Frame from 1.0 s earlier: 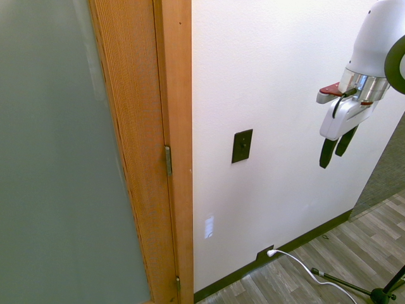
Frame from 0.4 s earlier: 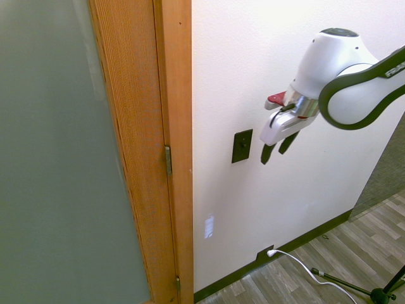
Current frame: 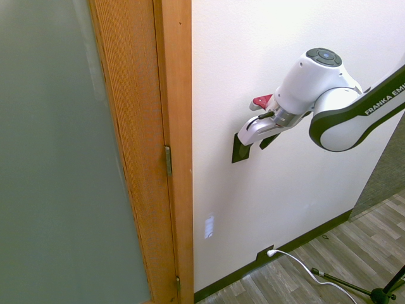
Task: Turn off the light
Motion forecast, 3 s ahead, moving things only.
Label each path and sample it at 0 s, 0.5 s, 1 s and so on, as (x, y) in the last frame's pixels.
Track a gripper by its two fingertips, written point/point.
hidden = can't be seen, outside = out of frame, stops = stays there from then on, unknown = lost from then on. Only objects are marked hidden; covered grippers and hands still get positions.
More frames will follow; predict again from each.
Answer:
robot gripper: (242, 156)/(261, 148) (240, 153)/(258, 145) (239, 148)/(247, 145) (243, 150)/(246, 149) (242, 158)/(246, 156) stops

